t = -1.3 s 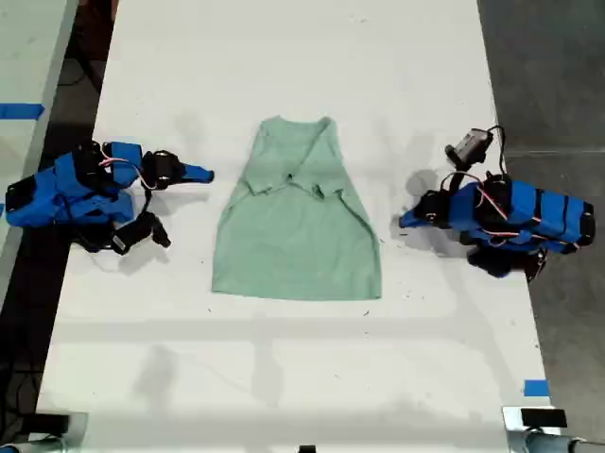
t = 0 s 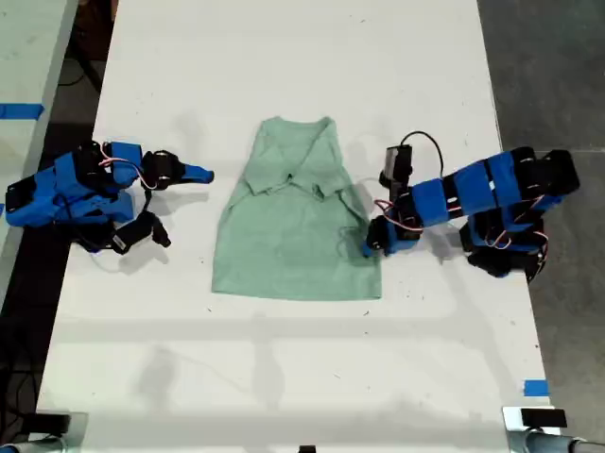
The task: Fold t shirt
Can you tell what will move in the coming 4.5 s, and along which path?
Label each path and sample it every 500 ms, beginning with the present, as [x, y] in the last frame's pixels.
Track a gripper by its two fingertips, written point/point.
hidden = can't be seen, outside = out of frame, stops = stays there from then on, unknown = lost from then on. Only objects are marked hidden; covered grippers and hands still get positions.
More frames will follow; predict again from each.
light green t-shirt: [297, 220] [315, 225] [302, 222] stops
robot's right gripper: [380, 250]/[394, 251] [393, 246]/[395, 247] [345, 241]/[346, 241] [318, 248]/[335, 246] [360, 235]/[362, 235] [401, 235]/[402, 235] [400, 229]/[401, 229] stops

